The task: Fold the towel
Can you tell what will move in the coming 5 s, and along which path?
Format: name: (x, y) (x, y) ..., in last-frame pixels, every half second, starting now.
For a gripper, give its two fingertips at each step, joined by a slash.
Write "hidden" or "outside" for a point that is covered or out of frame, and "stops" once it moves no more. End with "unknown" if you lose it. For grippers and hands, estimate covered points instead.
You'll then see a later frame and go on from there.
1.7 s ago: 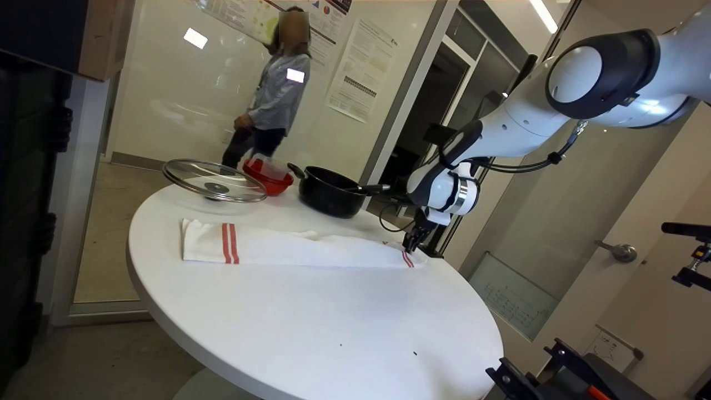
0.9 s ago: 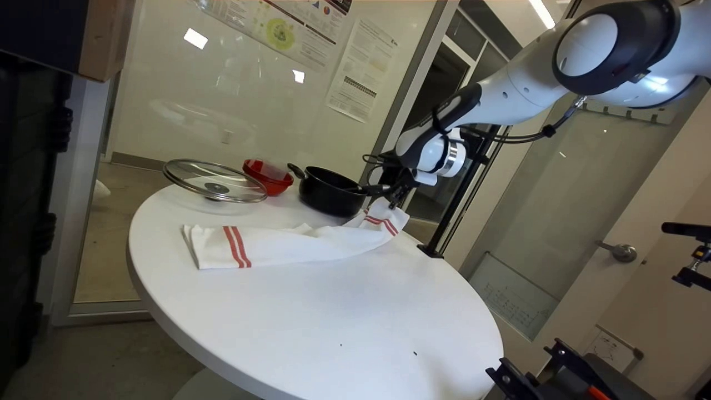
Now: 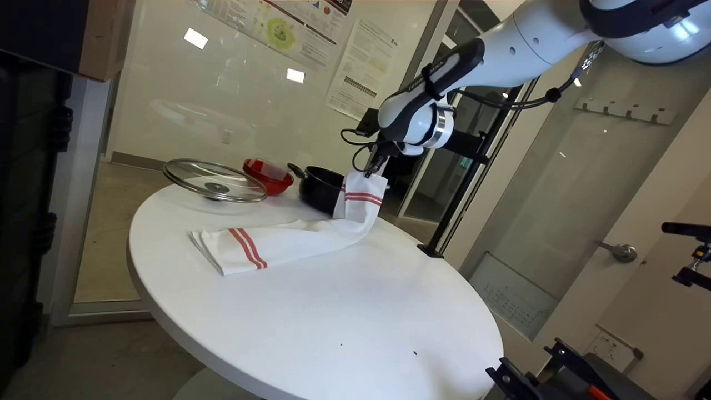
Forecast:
white towel with red stripes: (300, 236) (298, 231) (288, 231) (275, 234) (262, 238) (252, 242) stops
gripper: (366, 177)/(367, 176) (339, 155)/(340, 153) (315, 146)/(315, 145) (284, 175)/(284, 173) (260, 180)/(259, 177) (273, 219)/(264, 194) (310, 232)/(297, 195) (352, 223)/(345, 193) (377, 209)/(375, 187) (355, 221)/(355, 202) (329, 219)/(321, 199)

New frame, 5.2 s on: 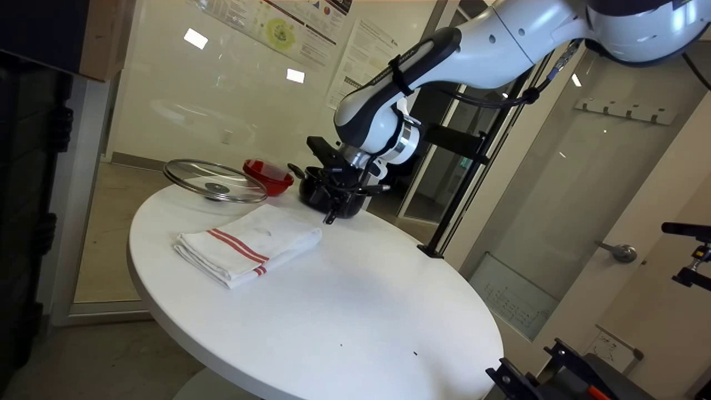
gripper: (326, 224)/(313, 204) (337, 234)/(314, 216) (354, 236)/(326, 223) (359, 234)/(335, 219) (357, 247)/(328, 236) (354, 245)/(324, 234) (359, 239)/(328, 230) (352, 215)/(323, 204) (339, 227)/(309, 218) (331, 235)/(304, 227) (329, 244)/(317, 239)

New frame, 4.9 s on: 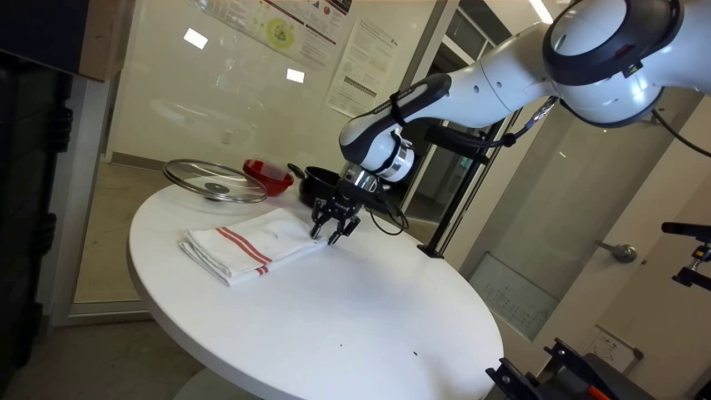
white towel with red stripes: (254, 244) (263, 242) (274, 237) (285, 230) (279, 247) (275, 256) (270, 260) (266, 271) stops
gripper: (330, 245)/(314, 240) (323, 227)/(321, 226) (327, 178)/(326, 176) (311, 203)/(309, 202) (298, 254)/(295, 254) (293, 259)/(290, 260) (287, 238)/(285, 238) (289, 245)/(286, 245) (298, 278)/(280, 280) (315, 262)/(278, 260) (350, 206)/(320, 191)

